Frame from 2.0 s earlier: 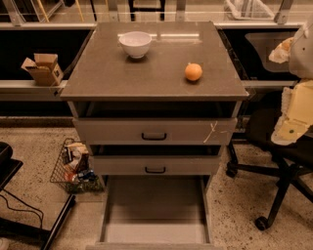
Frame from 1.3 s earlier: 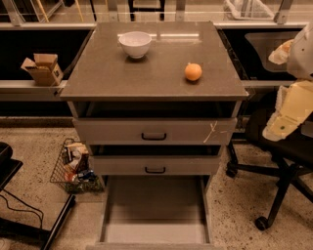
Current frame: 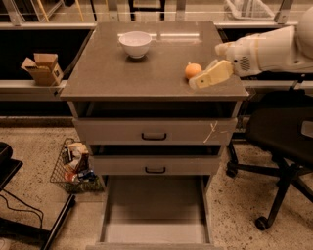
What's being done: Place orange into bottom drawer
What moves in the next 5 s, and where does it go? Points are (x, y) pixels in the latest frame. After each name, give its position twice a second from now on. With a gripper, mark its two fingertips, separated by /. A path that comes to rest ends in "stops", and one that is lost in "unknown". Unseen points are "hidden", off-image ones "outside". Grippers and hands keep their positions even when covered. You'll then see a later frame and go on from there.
orange: (193, 72) (193, 72) (193, 72) (193, 72) (193, 72) (195, 69) (195, 68) (196, 67) (200, 61) (219, 69) (230, 99)
robot gripper: (192, 84)/(216, 49) (184, 80)/(211, 49) (182, 79)/(208, 47) (182, 78)/(204, 48) (186, 77)/(202, 55) (189, 77)/(200, 62) (190, 78)/(200, 64) (191, 76)/(201, 62) (195, 71)/(204, 56) (214, 81)/(225, 63) (225, 112)/(236, 90)

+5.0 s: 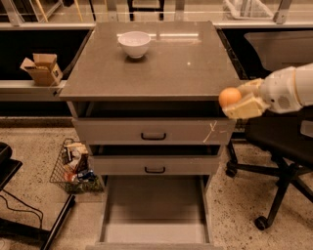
orange: (230, 99) (223, 124) (216, 134) (210, 142) (203, 162) (196, 182) (194, 189) (181, 192) (174, 199) (173, 205) (174, 211)
robot gripper: (225, 112)/(236, 90) (218, 136)/(228, 116) (212, 145)/(222, 125) (206, 153)/(216, 134) (199, 172)/(209, 155) (193, 191)/(201, 176) (190, 198)/(199, 184) (178, 201)/(186, 187) (171, 207)/(179, 194) (169, 213)/(177, 201) (170, 218)/(179, 208)

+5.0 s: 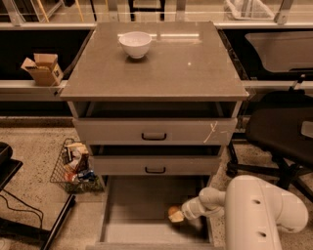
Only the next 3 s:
orange: (174, 211) (175, 215) (173, 216) (170, 217) (164, 214) (158, 213) (152, 212)
robot gripper: (170, 218)/(179, 208) (171, 222)/(179, 211) (170, 224)/(181, 209) (170, 226)/(183, 205) (173, 225)/(187, 201) (178, 228)/(193, 200) (188, 236)/(205, 204)

